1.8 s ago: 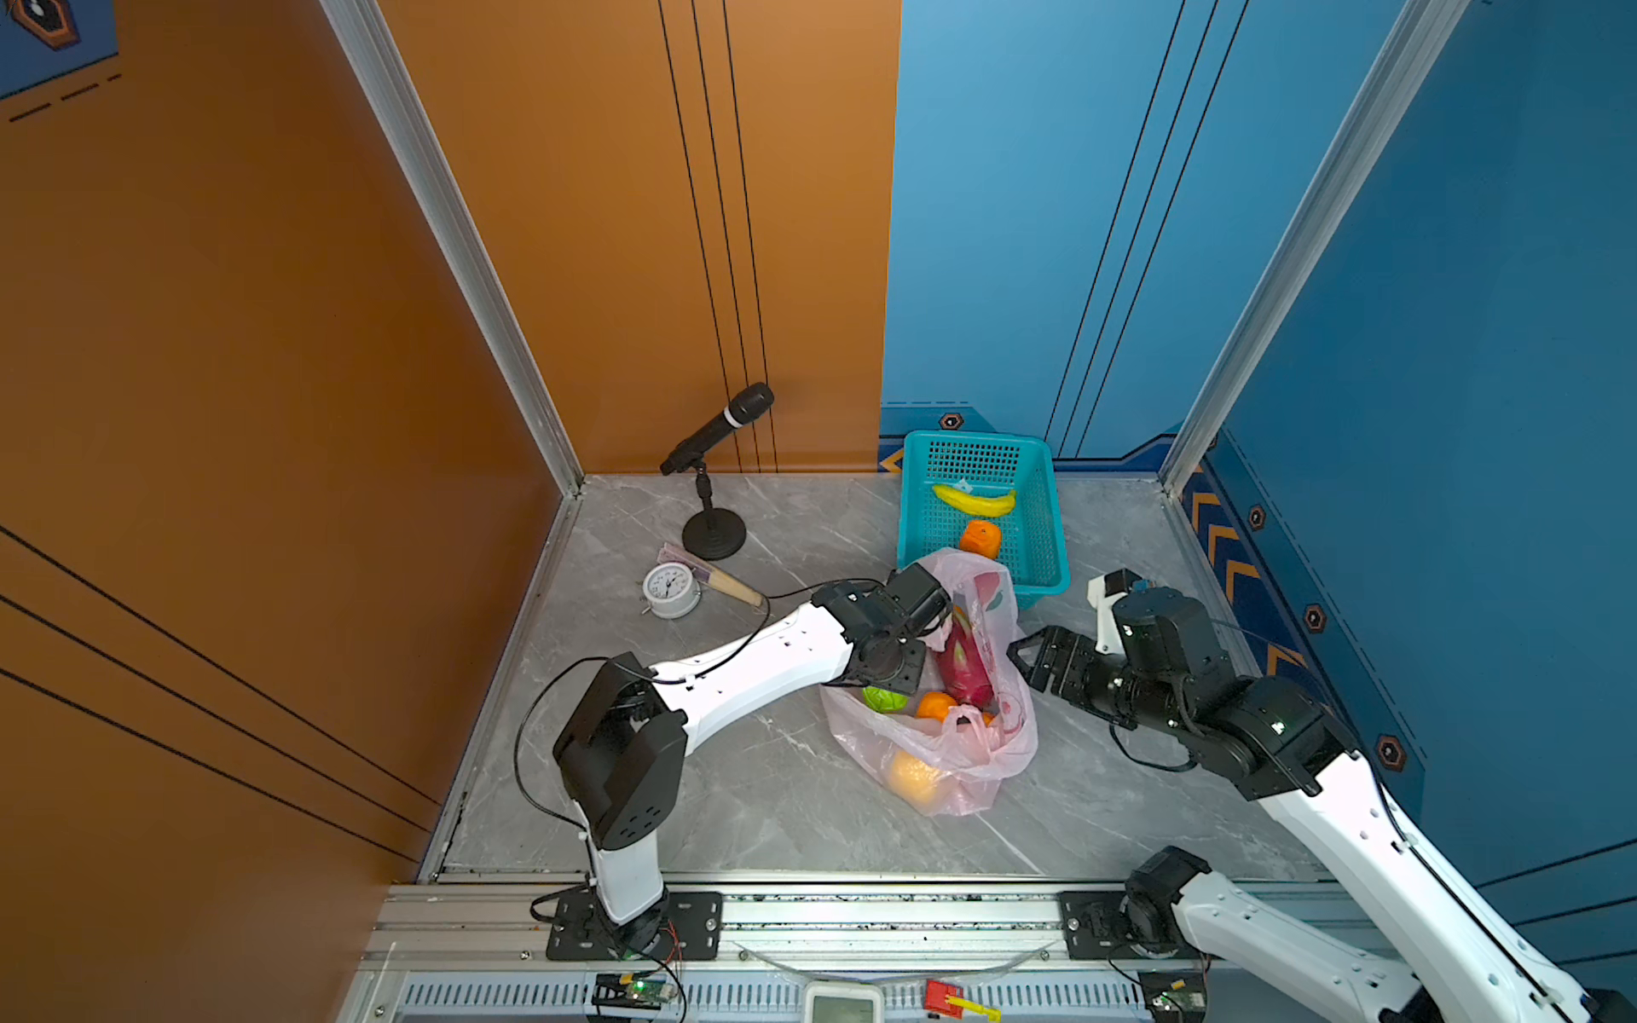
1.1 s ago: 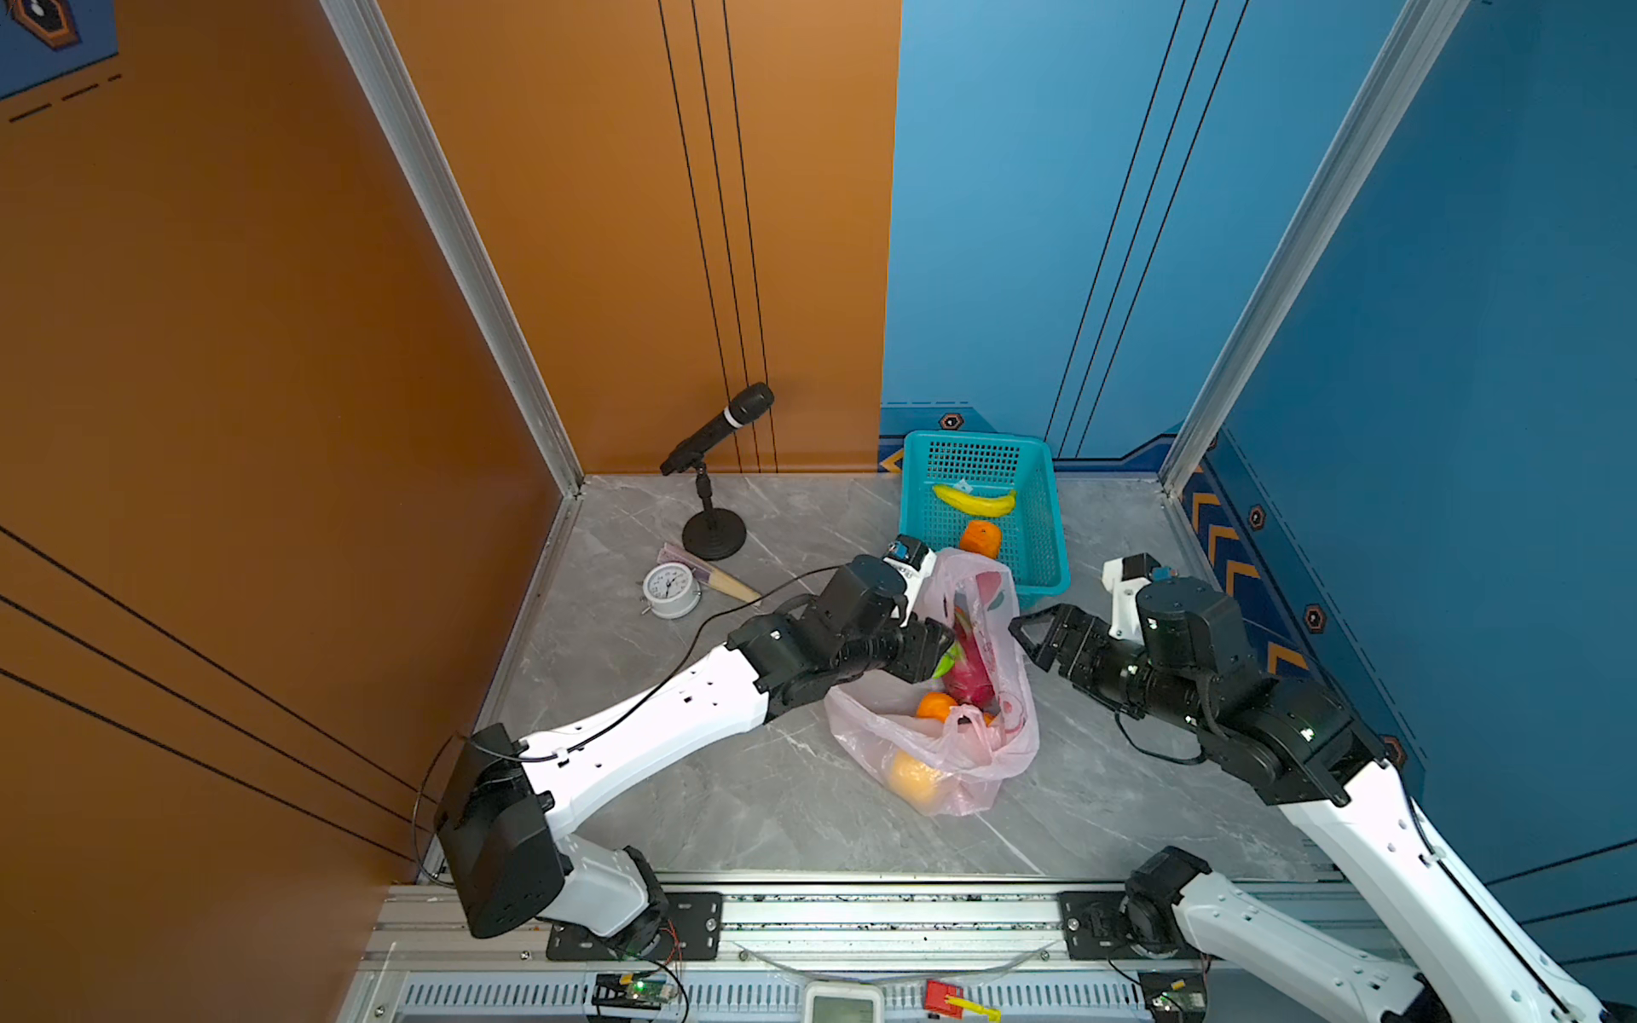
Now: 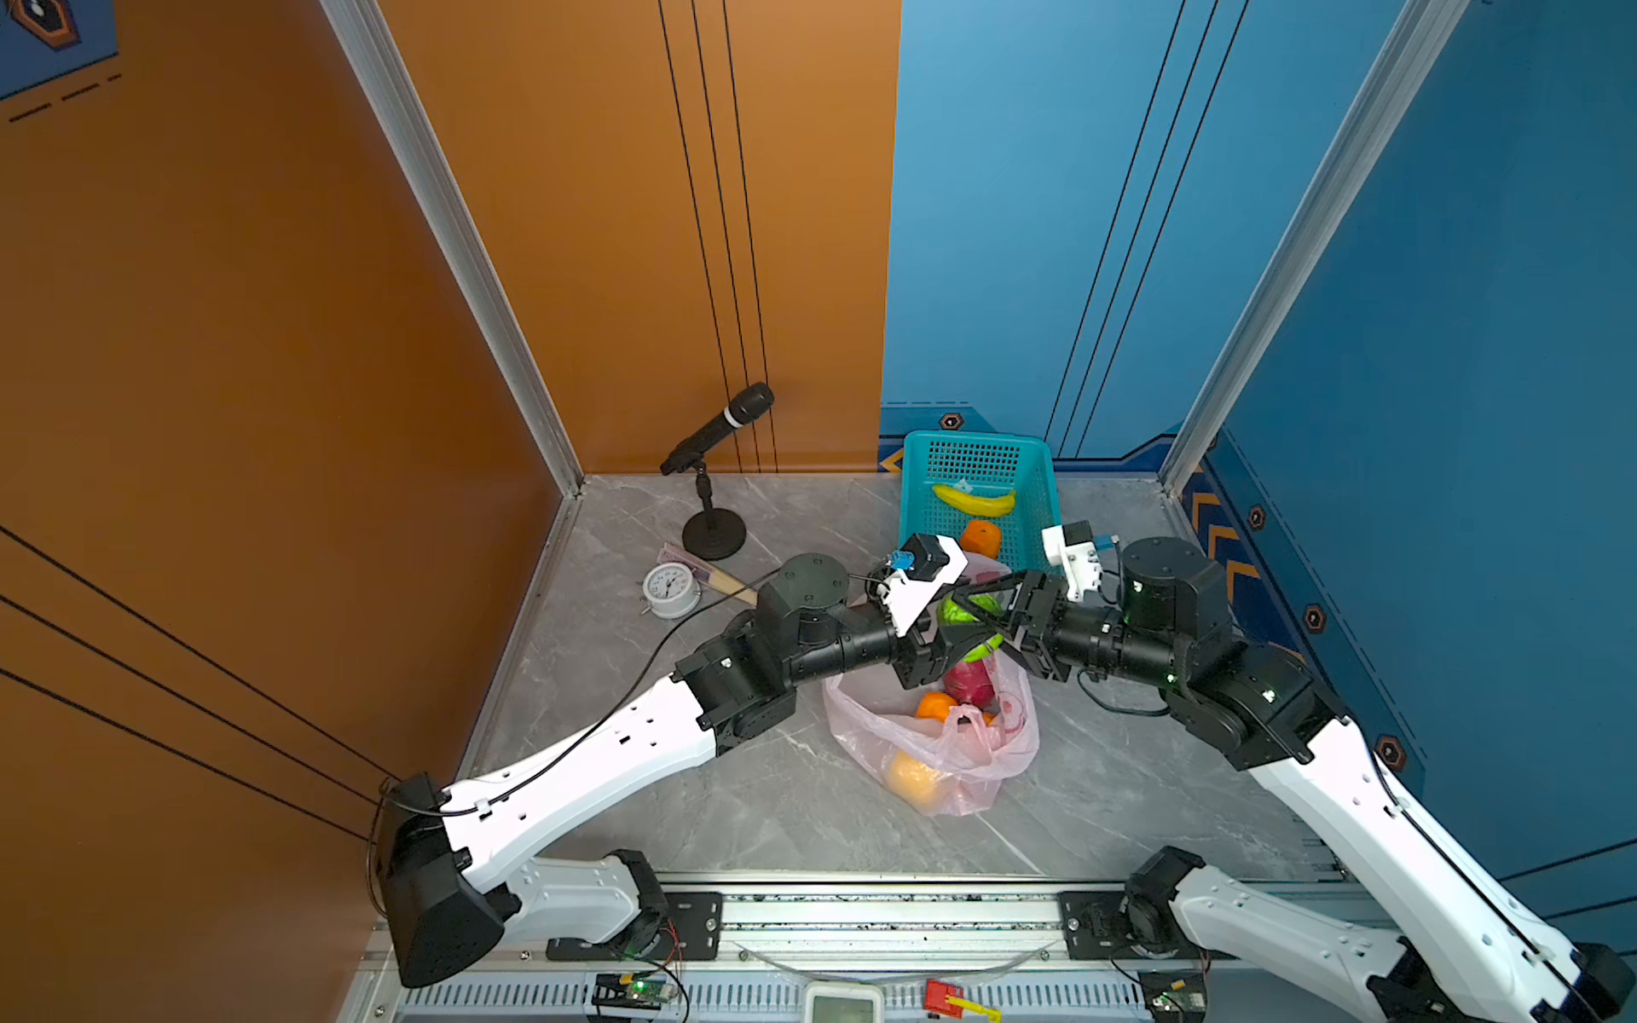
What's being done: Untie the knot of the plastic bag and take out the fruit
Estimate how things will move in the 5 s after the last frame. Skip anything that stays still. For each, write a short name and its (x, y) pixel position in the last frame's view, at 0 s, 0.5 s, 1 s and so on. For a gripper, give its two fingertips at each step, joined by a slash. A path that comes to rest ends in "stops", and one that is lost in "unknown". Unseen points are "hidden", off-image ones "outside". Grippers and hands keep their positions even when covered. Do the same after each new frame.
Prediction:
round green fruit: (972, 624) (975, 588) (985, 506) (1005, 517) (1017, 555) (1014, 562) (1000, 569) stops
robot's left gripper: (972, 588)/(997, 630) (943, 554)/(992, 622) (904, 522)/(956, 577) (916, 534)/(964, 585) (903, 542)/(954, 590) (909, 550)/(961, 600) (915, 581)/(968, 636) (924, 628)/(968, 655) (916, 662)/(958, 684) (898, 638)/(934, 660) (886, 616)/(928, 640)
robot's right gripper: (955, 598)/(973, 624) (961, 554)/(981, 581) (973, 478)/(1003, 501) (988, 494)/(1023, 507) (997, 550)/(1030, 559) (988, 551)/(1029, 562) (1016, 493)/(1065, 513) (1045, 585)/(1094, 615) (1047, 640)/(1096, 668) (1054, 642)/(1104, 670) (1058, 643)/(1110, 672)

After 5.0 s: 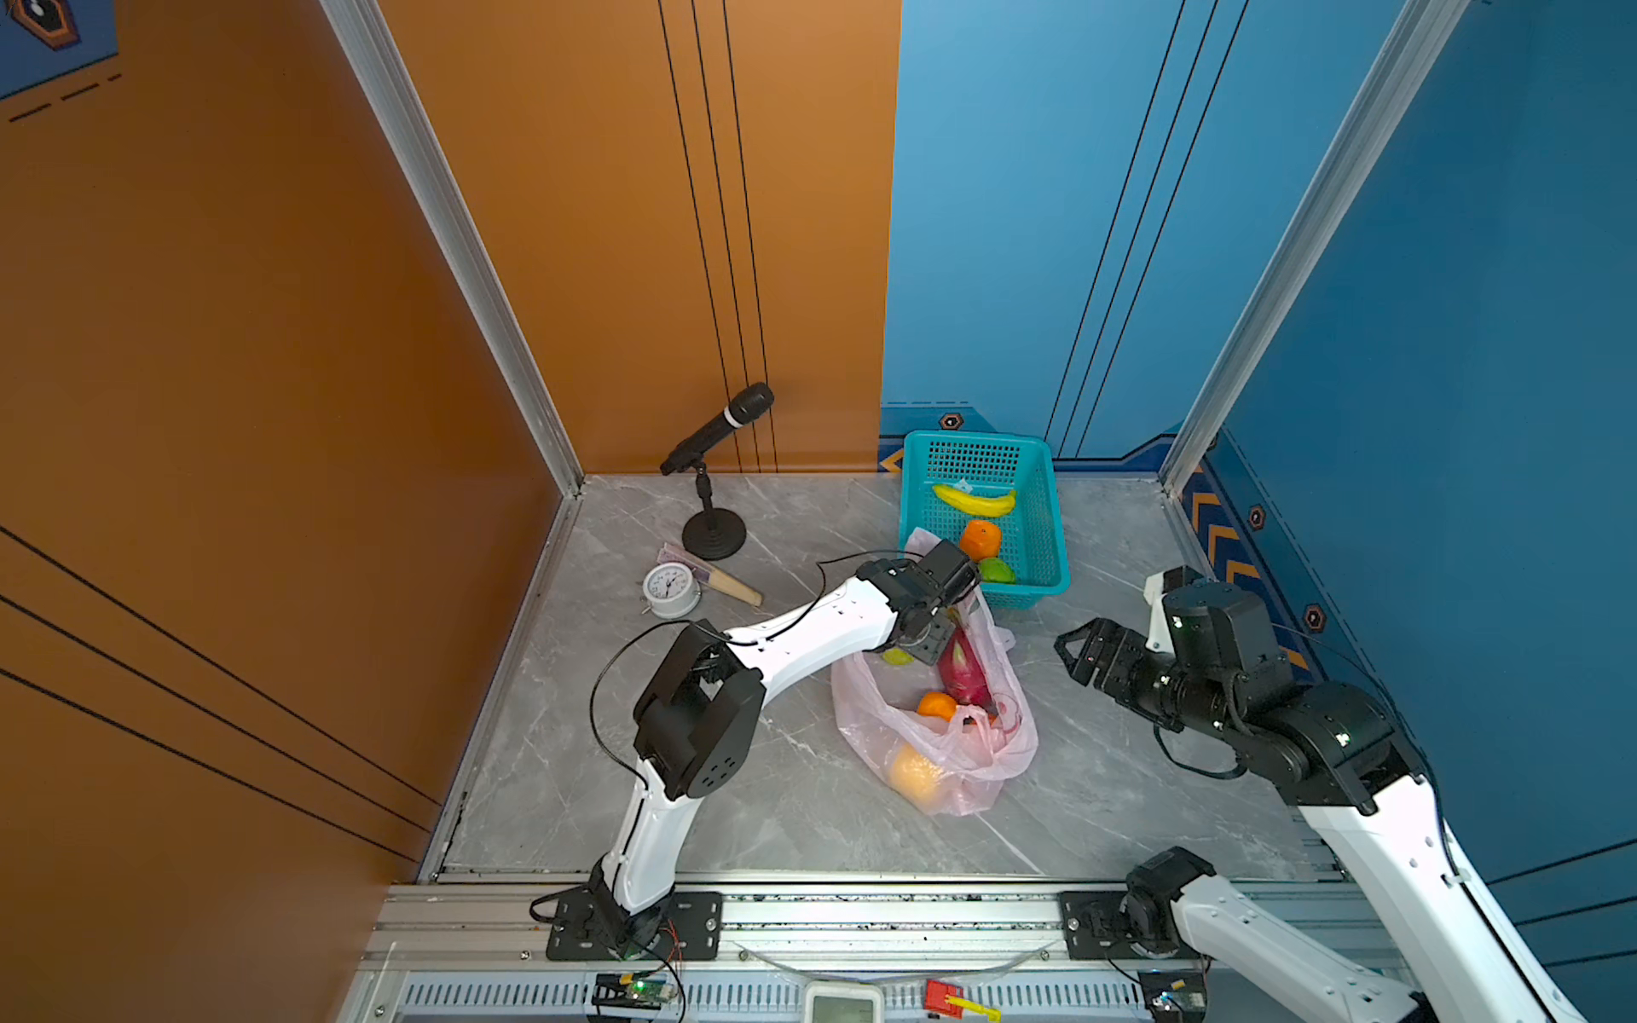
yellow-green pear: (898, 650) (898, 650) (903, 652) hidden hidden (956, 611) (975, 584) (993, 556) (1011, 521) stops
robot's left gripper: (886, 616)/(928, 640) (884, 623)/(929, 649) (893, 632)/(922, 650) (891, 636)/(921, 654) (912, 637)/(942, 656) (952, 588)/(978, 614) (980, 556)/(1003, 587) (985, 542)/(1012, 577) (918, 509)/(964, 548) (874, 507)/(922, 543) (868, 524)/(916, 561)
robot's right gripper: (1058, 643)/(1110, 672) (1062, 640)/(1114, 669) (1053, 641)/(1103, 670) (1010, 640)/(1052, 666) (996, 626)/(1035, 653) (987, 597)/(1020, 632) (988, 549)/(1002, 592) (981, 539)/(989, 572) (1003, 497)/(1017, 528) (1017, 476)/(1051, 496) (1013, 501)/(1049, 506)

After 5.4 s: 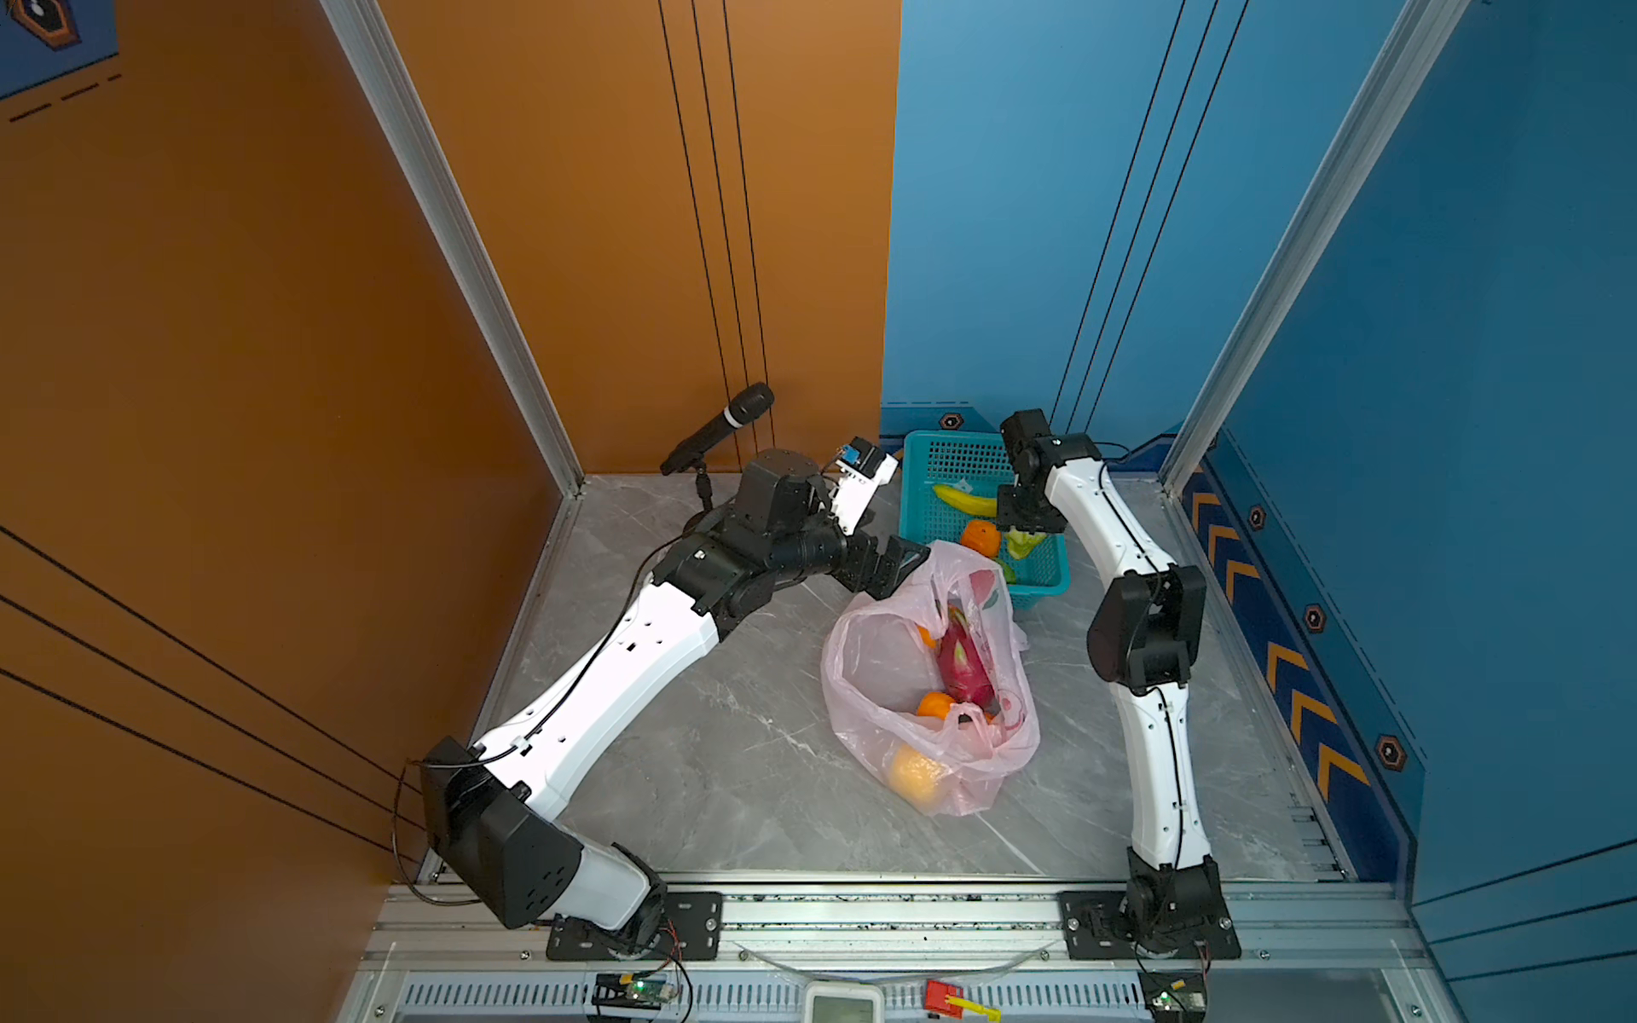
robot's left gripper: (877, 518)/(928, 555) (892, 516)/(944, 553) (904, 524)/(956, 563) (905, 552)/(944, 576) (934, 619)/(967, 642) (939, 662)/(972, 679) (933, 666)/(978, 680) (927, 651)/(988, 662) (938, 644)/(997, 649) (934, 647)/(987, 651) (930, 649)/(977, 654)
robot's right gripper: (1009, 524)/(1043, 525) (997, 537)/(1035, 538) (996, 515)/(1046, 519) (1029, 484)/(1088, 499) (1019, 600)/(1078, 622) (980, 653)/(1031, 667) (1005, 650)/(1018, 652) (1017, 636)/(1022, 637) stops

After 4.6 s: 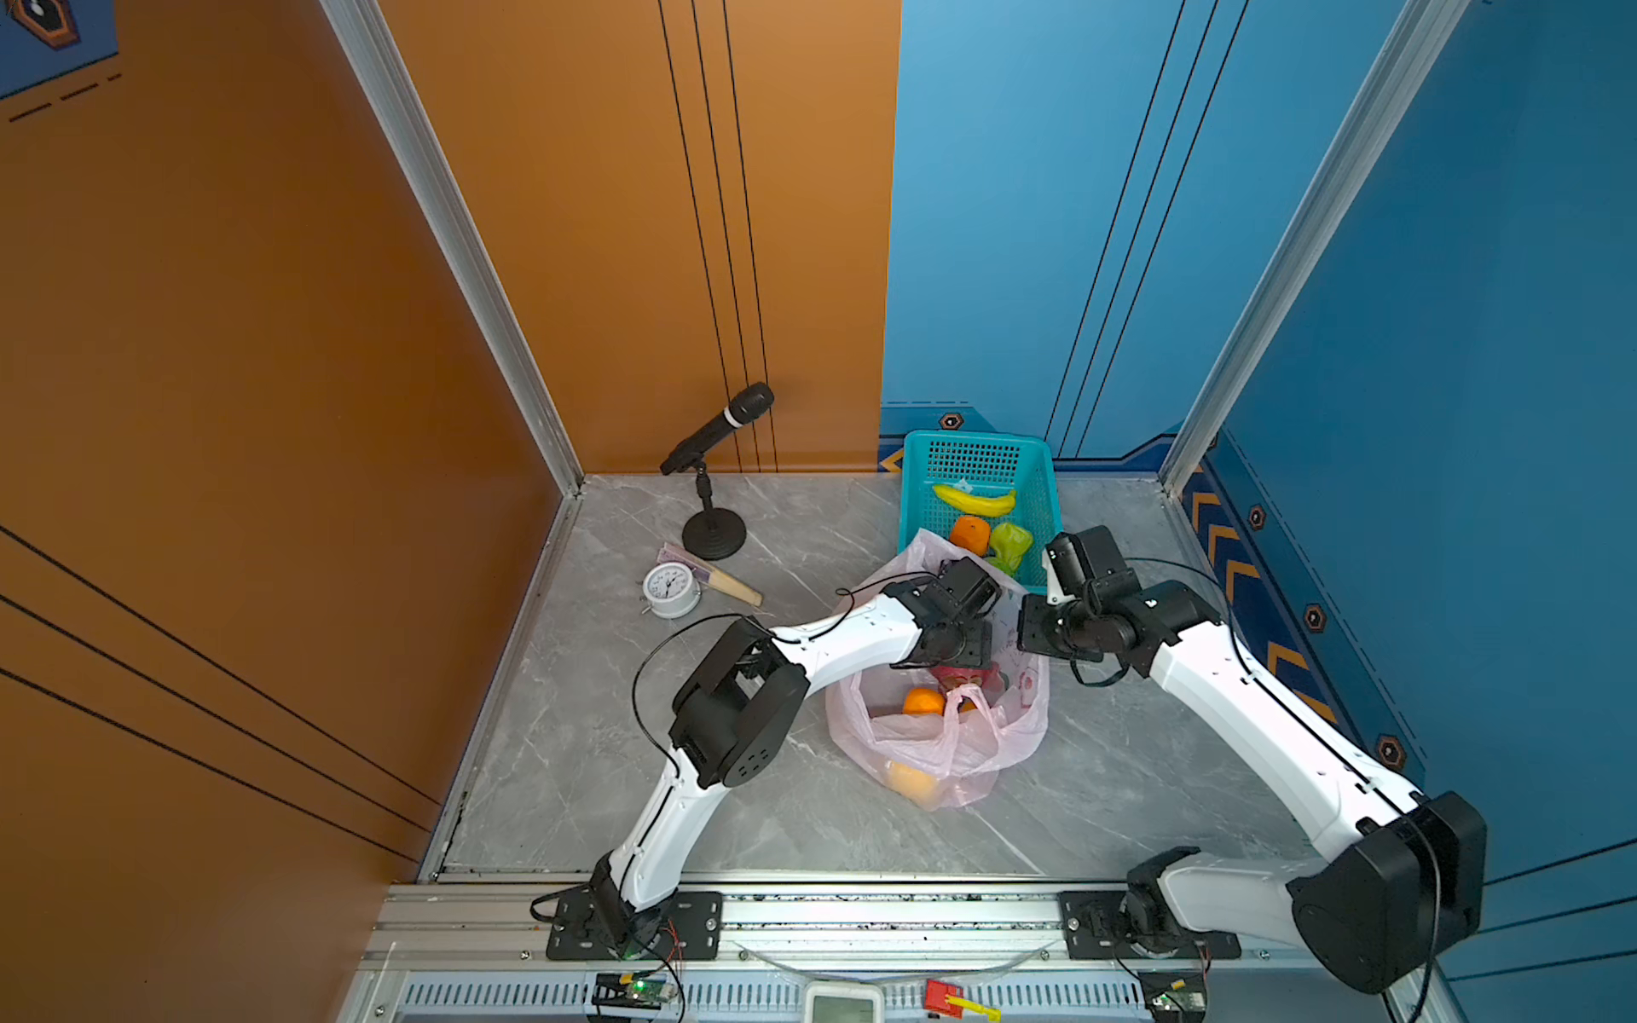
pink dragon fruit: (962, 665) (955, 663) (973, 656) (987, 638) (997, 613) (1007, 585) (1026, 570) (1023, 570) (1023, 575) (1021, 579) (1021, 598)
robot's left gripper: (935, 648)/(981, 651) (929, 647)/(977, 654) (947, 645)/(994, 658) (971, 617)/(1014, 640) (980, 595)/(1023, 621) (990, 572)/(1031, 596) (1016, 554)/(1052, 579) (1014, 557)/(1049, 580) (1017, 564)/(1051, 590) (1015, 563)/(1050, 591) (1011, 574)/(1059, 616)
robot's right gripper: (1023, 631)/(1029, 632) (1022, 631)/(1030, 632) (1018, 633)/(1027, 635) (1018, 637)/(1035, 641) (1021, 619)/(1060, 635) (1054, 561)/(1091, 597) (1039, 518)/(1052, 567) (1020, 533)/(1041, 580) (1004, 552)/(1027, 601) (1006, 560)/(1018, 589) (1006, 573)/(1021, 605)

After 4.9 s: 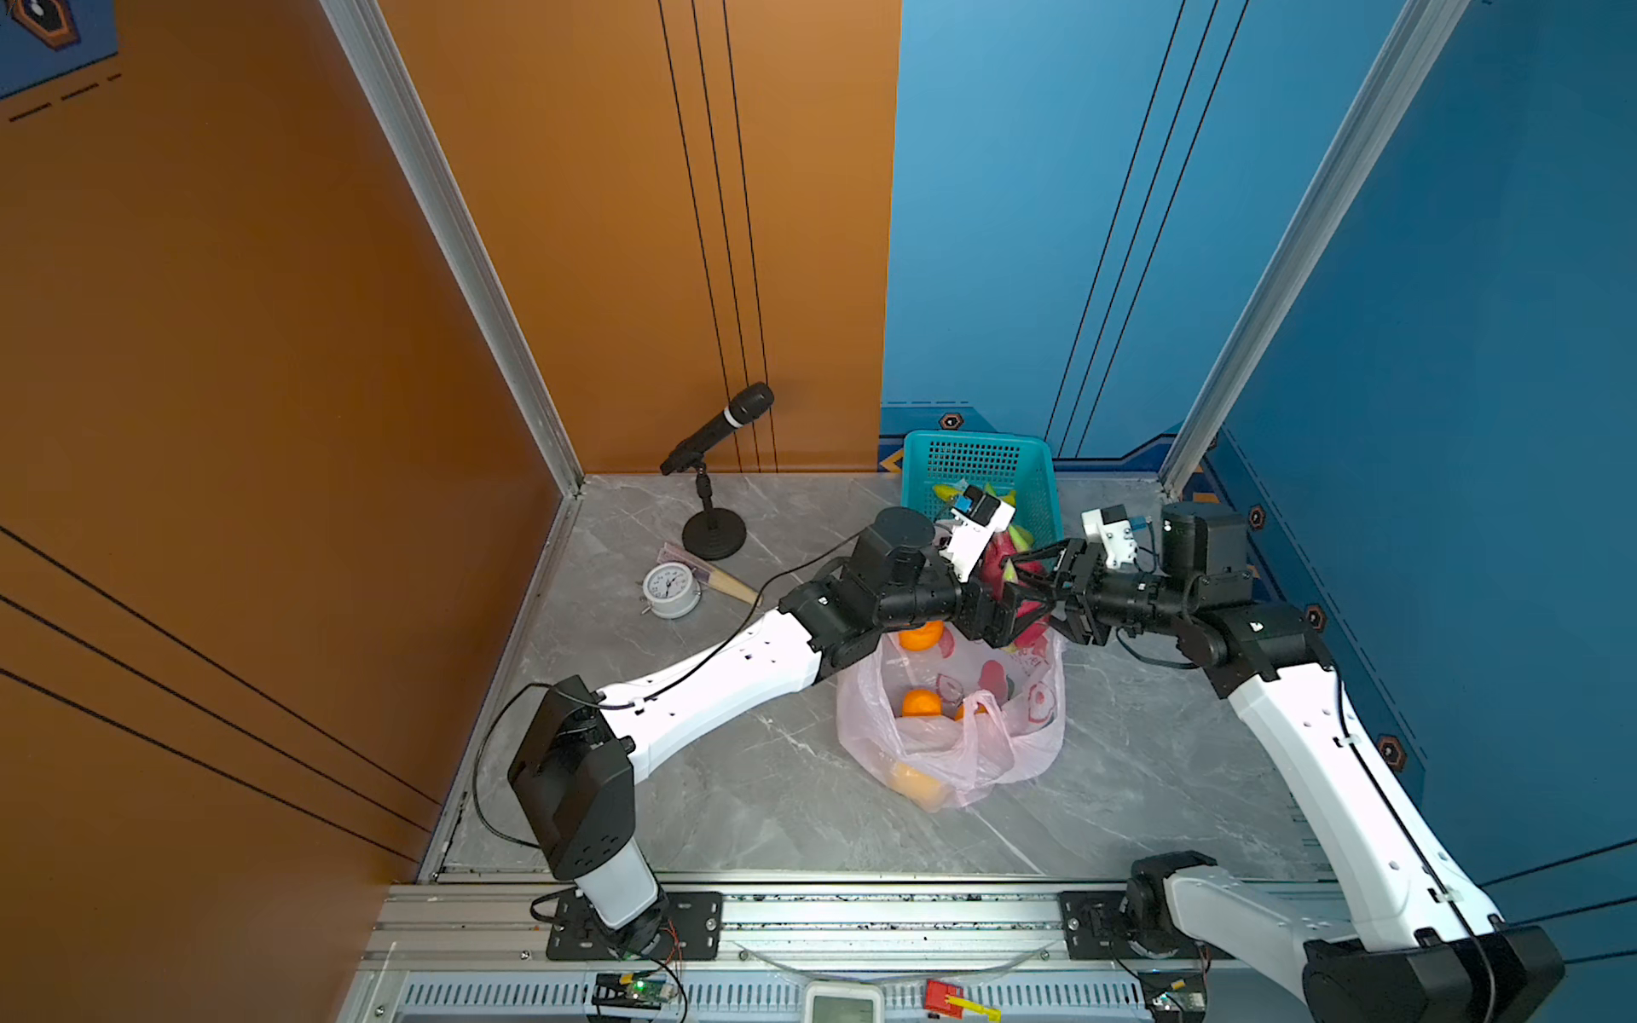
pink dragon fruit: (1021, 591) (1025, 626) (1032, 662) (1054, 672) (1066, 616) (1051, 534) (1026, 483) (1003, 486) (982, 471) stops
robot's left gripper: (1011, 568)/(1056, 605) (991, 580)/(1041, 623) (950, 554)/(1008, 590) (905, 538)/(969, 565) (831, 509)/(897, 529) (822, 507)/(881, 528) (833, 476)/(891, 490) (846, 437)/(903, 444) (851, 438)/(908, 444) (854, 459)/(913, 467) (844, 477)/(906, 491)
robot's right gripper: (1005, 568)/(1019, 598) (1011, 589)/(1029, 620) (1018, 642)/(1045, 671) (1039, 664)/(1070, 691) (1061, 597)/(1090, 625) (1045, 507)/(1072, 538) (1024, 462)/(1048, 492) (1001, 467)/(1018, 497) (985, 451)/(989, 484) (981, 437)/(984, 482) (990, 430)/(1000, 482)

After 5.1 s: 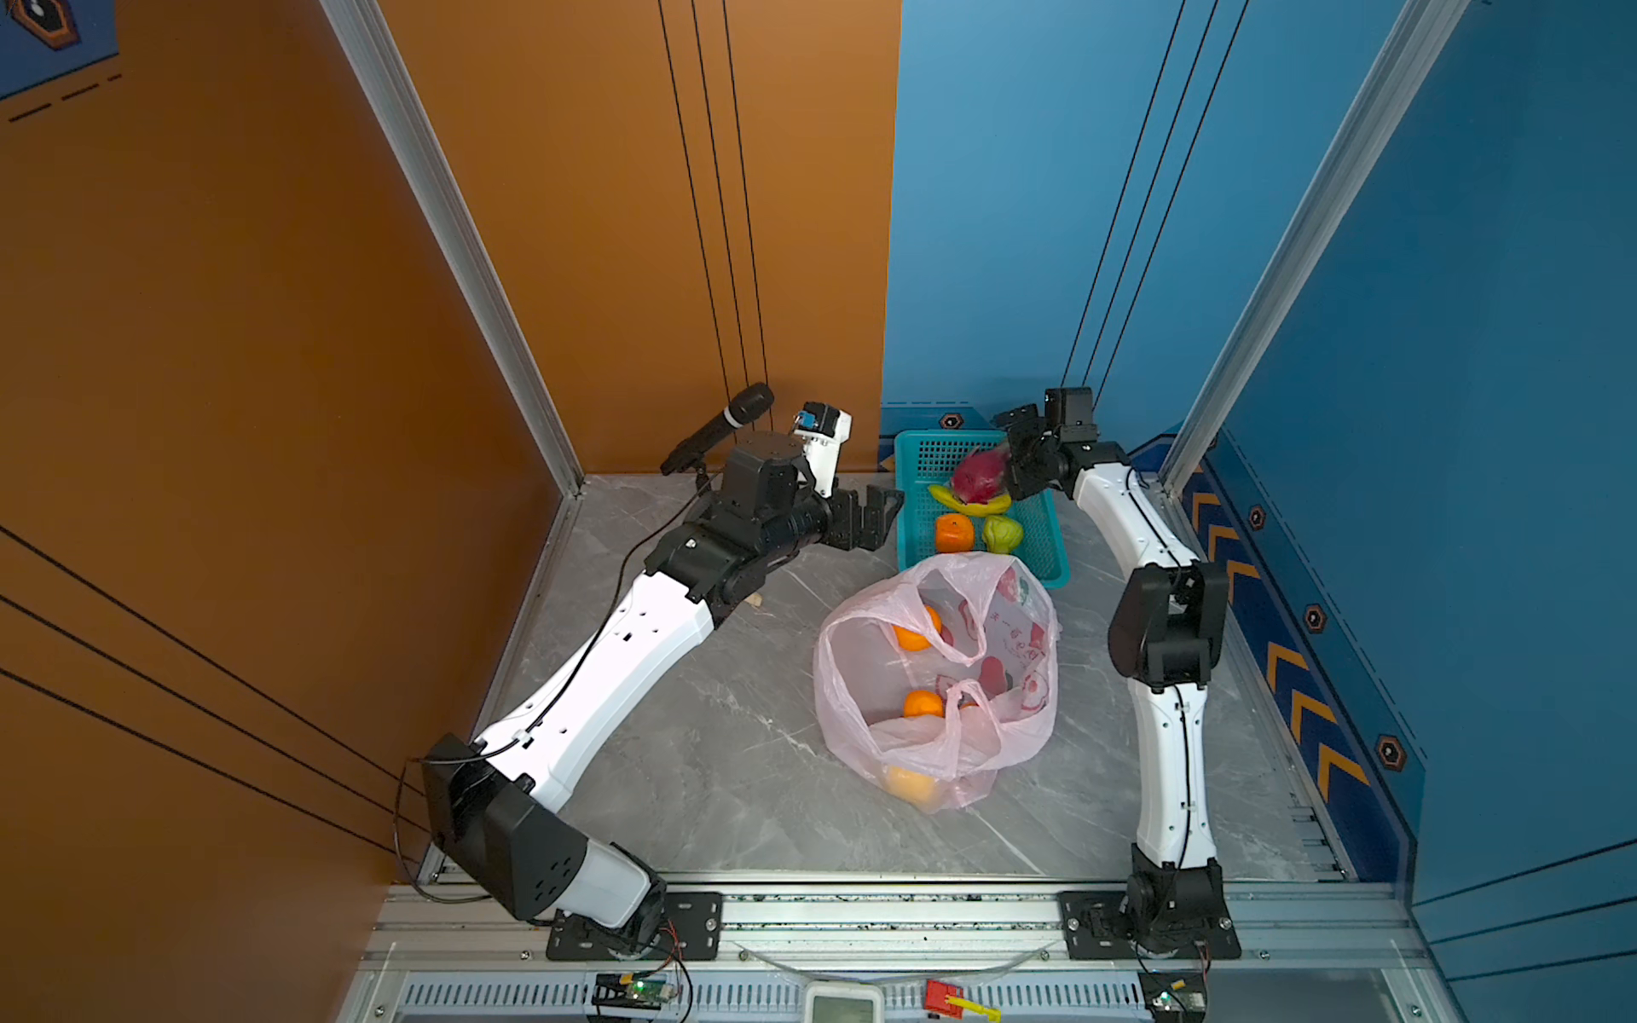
robot's left gripper: (841, 484)/(903, 499) (817, 523)/(879, 548) (838, 601)/(890, 635) (896, 674)/(936, 699) (909, 694)/(941, 706) (915, 657)/(948, 666) (915, 626)/(949, 634) (903, 613)/(955, 625) (895, 616)/(946, 629) (904, 619)/(940, 630) (909, 612)/(942, 621)
robot's right gripper: (994, 420)/(1005, 473) (1033, 395)/(1060, 452) (1113, 500)/(1155, 545) (1073, 617)/(1114, 649) (1029, 668)/(1075, 692) (1039, 677)/(1087, 699) (1048, 679)/(1097, 703) (1042, 678)/(1092, 703) (1039, 682)/(1091, 709) (1016, 685)/(1065, 709) (995, 663)/(1042, 691)

